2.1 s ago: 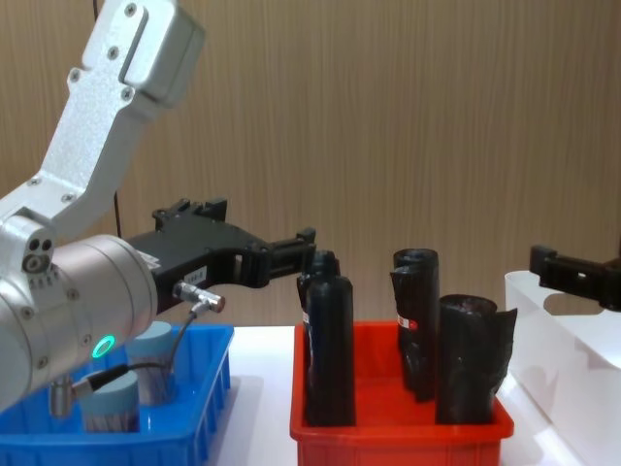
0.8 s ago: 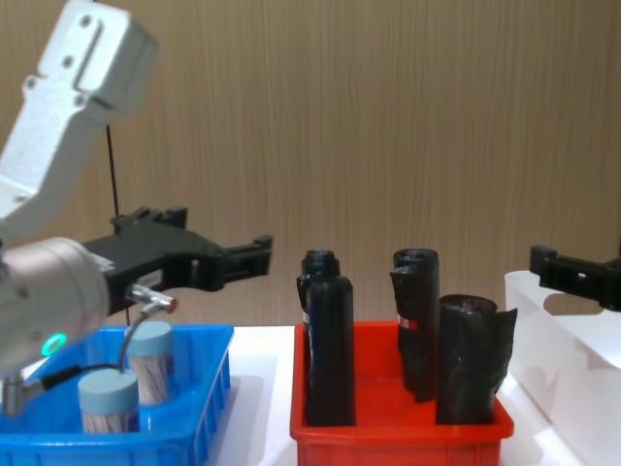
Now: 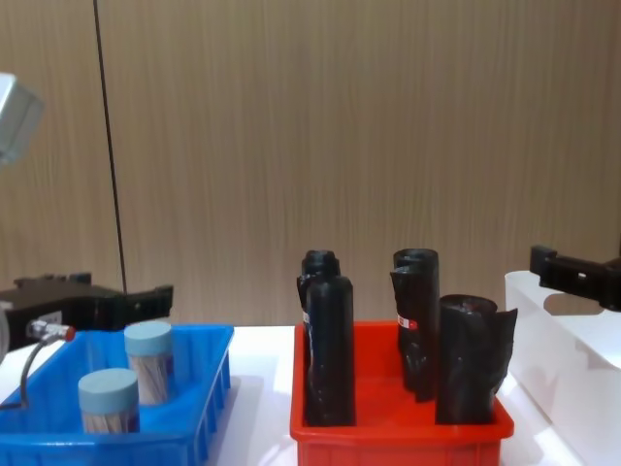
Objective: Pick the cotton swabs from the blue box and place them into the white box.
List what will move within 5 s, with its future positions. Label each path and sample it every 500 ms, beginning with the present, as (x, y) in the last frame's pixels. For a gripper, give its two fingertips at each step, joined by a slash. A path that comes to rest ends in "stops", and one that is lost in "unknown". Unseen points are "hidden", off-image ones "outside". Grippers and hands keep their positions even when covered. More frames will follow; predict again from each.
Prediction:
clear swab jar with light blue lid: (111, 415) (111, 415) (111, 415) (112, 409) (121, 384) (129, 358) (166, 296) (209, 259) (254, 250) (297, 256) (306, 260)
left gripper: (167, 300)/(84, 283) (146, 345)/(67, 335) (146, 380)/(71, 374) (147, 392)/(77, 385) (151, 366)/(85, 360) (154, 341)/(93, 335) (190, 277)/(127, 269) (230, 239)/(167, 230) (269, 226)/(207, 216) (307, 229)/(247, 217) (317, 232)/(258, 219)

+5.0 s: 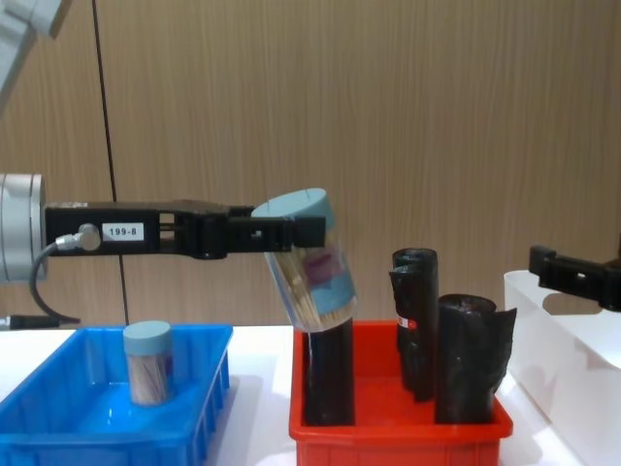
clear swab jar with light blue lid: (306, 260) (309, 261) (310, 261) (310, 261) (310, 261) (310, 261) (310, 261) (307, 262) (301, 263) (293, 261) (346, 253)
left gripper: (317, 232)/(258, 219) (320, 233)/(262, 220) (321, 233)/(263, 220) (321, 233)/(263, 220) (321, 233)/(263, 220) (321, 233)/(263, 220) (321, 233)/(263, 220) (321, 233)/(263, 220) (322, 234)/(268, 220) (325, 235)/(282, 218) (325, 235)/(284, 218)
right gripper: (537, 260)/(619, 248) (513, 264)/(597, 248) (474, 266)/(544, 249) (413, 292)/(473, 265) (362, 315)/(413, 282) (326, 319)/(381, 282) (298, 317)/(357, 278) (280, 309)/(334, 274) (272, 303)/(316, 273) (265, 299)/(309, 271) (318, 286)/(360, 261)

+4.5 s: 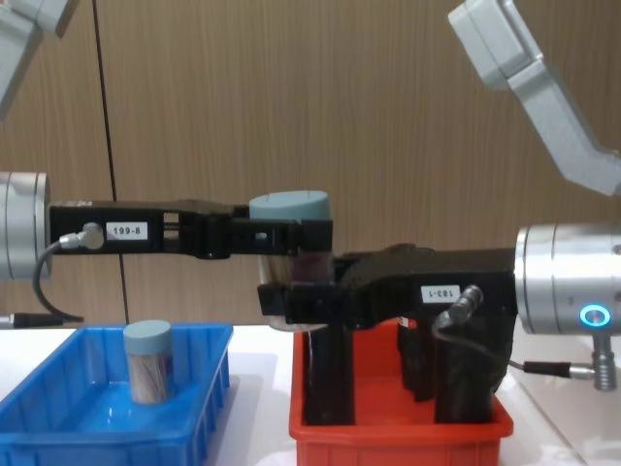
clear swab jar with light blue lid: (293, 261) (346, 253) (419, 238) (512, 211) (586, 209) hidden hidden hidden hidden hidden hidden
left gripper: (325, 235)/(282, 218) (325, 235)/(284, 218) (325, 235)/(285, 218) (325, 235)/(285, 218) (325, 235)/(285, 218) (325, 235)/(285, 218) (325, 235)/(285, 218) (329, 243)/(285, 224) (340, 265)/(282, 238) (339, 272)/(273, 239) (332, 269)/(258, 232)
right gripper: (265, 299)/(309, 271) (318, 286)/(360, 261) (390, 268)/(433, 246) (480, 240)/(527, 224) (553, 236)/(597, 224) (593, 257)/(619, 245) (617, 284)/(619, 272) (610, 287)/(619, 275) (583, 292)/(619, 279) (559, 283)/(619, 270) (546, 275)/(619, 262)

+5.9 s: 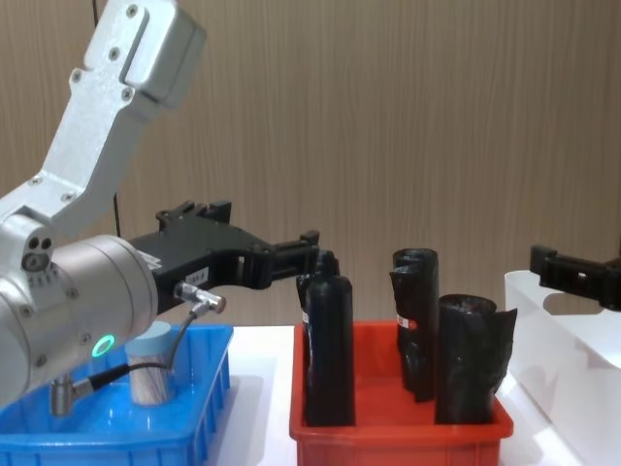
black trash bag roll: (470, 375) (470, 375) (470, 375) (470, 375) (470, 375) (469, 375) (465, 373) (461, 357) (468, 308) (519, 224) (557, 210)
right gripper: (538, 260)/(619, 248) (528, 267)/(613, 252) (515, 279)/(599, 260) (485, 311)/(562, 284) (456, 336)/(528, 304) (438, 348)/(502, 319) (435, 345)/(489, 319) (432, 322)/(481, 299) (441, 263)/(491, 243) (493, 178)/(542, 165) (533, 166)/(575, 155)

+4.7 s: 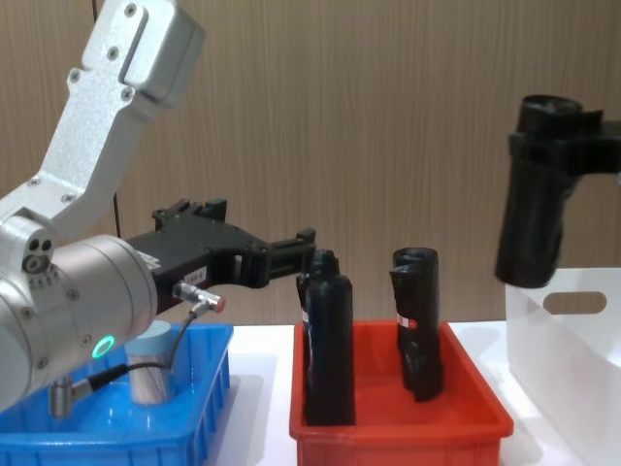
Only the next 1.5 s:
black trash bag roll: (540, 190) (568, 224) (597, 257) (619, 283)
right gripper: (514, 145)/(563, 133) (546, 181)/(584, 170) (577, 217)/(604, 206) (603, 246)/(619, 236)

